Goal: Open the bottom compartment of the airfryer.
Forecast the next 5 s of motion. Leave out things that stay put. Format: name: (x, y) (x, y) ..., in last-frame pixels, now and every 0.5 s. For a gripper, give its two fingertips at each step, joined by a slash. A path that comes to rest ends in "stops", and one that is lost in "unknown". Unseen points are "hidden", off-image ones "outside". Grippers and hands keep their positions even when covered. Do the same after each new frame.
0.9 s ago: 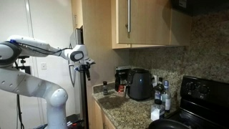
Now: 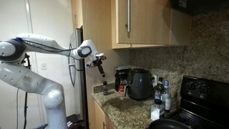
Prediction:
black robot gripper: (104, 77)/(103, 76) (111, 81)/(107, 79) (117, 84)/(112, 83) (120, 86)/(114, 86) (122, 88)/(117, 89) (125, 88)/(119, 89) (127, 87)/(122, 88) (128, 87)/(124, 87) (129, 87)/(126, 87) (128, 87)/(126, 86) (127, 87)/(125, 86)

